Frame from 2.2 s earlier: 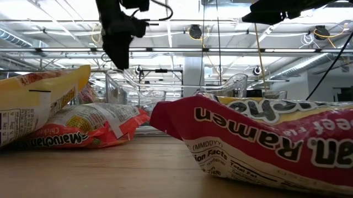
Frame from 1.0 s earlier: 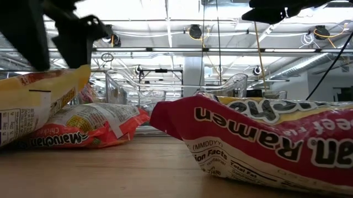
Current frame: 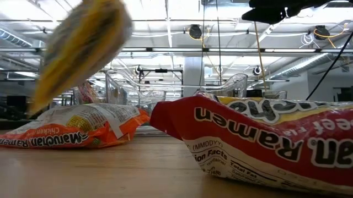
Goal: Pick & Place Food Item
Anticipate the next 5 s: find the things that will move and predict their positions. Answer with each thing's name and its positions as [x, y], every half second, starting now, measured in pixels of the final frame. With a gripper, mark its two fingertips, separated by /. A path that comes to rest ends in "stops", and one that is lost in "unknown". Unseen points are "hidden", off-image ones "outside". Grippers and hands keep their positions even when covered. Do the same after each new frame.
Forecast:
yellow ramen packet: [83, 52] [131, 36] [119, 72] [109, 101] [105, 105] [108, 106] stops
orange chicken ramen packet: [76, 127] [76, 127] [76, 127] [76, 127] [76, 127] [76, 127] [76, 127] [76, 127] [75, 127] [88, 104] [110, 66]
clear plastic bin with utensils: [176, 106] [176, 106] [176, 106] [176, 106] [176, 106] [176, 106] [176, 106] [176, 106] [183, 106] [188, 106] [189, 106]
left gripper: outside [136, 12]/[132, 12] [124, 51]/[123, 50] [112, 83]/[115, 81] [101, 85]/[105, 84] [105, 68]/[117, 69] [135, 30]/[138, 15] [132, 60]/[135, 54] [110, 99]/[124, 97] [107, 91]/[124, 90] [120, 54]/[131, 53]

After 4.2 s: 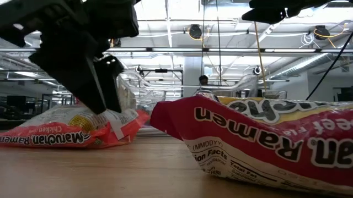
orange chicken ramen packet: [75, 127] [97, 89] [118, 51] [140, 13] [145, 70] [149, 99] [149, 105] stops
left gripper: [99, 114]/[120, 113] [112, 76]/[127, 75] [125, 39]/[134, 38] [138, 1]/[141, 0] [147, 56]/[152, 54] [151, 85]/[156, 83] [131, 70]/[153, 69] [96, 34]/[147, 35] [80, 2]/[155, 4] [184, 15]/[210, 36] [228, 68]/[227, 92]

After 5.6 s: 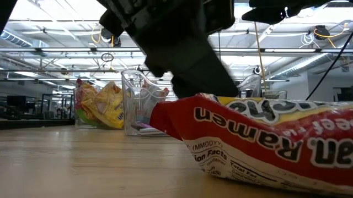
red beef ramen packet: [273, 141] [277, 146] [231, 40] [198, 65] [165, 91] [144, 107] stops
left gripper: [238, 95]/[227, 112] [234, 105]/[226, 111] [211, 9]/[204, 14] [184, 41]/[182, 43] [158, 73]/[159, 72] [144, 88]/[148, 86] [149, 62]/[152, 61] [143, 8]/[146, 7] outside outside [91, 19]/[91, 28]

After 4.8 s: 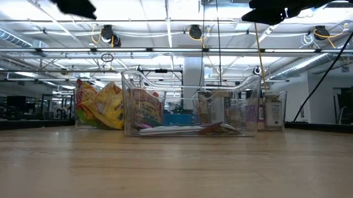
left gripper: [96, 9]/[97, 18] [84, 33]/[83, 43] [75, 28]/[81, 41] [75, 28]/[81, 42] [81, 43]/[86, 56] [79, 40]/[86, 53] [76, 36]/[87, 50] stops
right gripper: [249, 4]/[242, 19] [249, 4]/[242, 19] [249, 4]/[242, 19] [249, 4]/[242, 19] [249, 4]/[242, 19] [249, 4]/[242, 18] [249, 4]/[242, 18] [249, 3]/[241, 16] [253, 9]/[240, 25] [268, 14]/[251, 32] [278, 17]/[264, 34]

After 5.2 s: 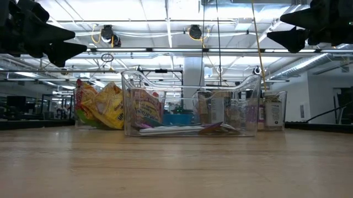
right gripper: [280, 19]/[267, 35] [279, 24]/[266, 39] [278, 30]/[265, 44] [277, 48]/[264, 58] stops

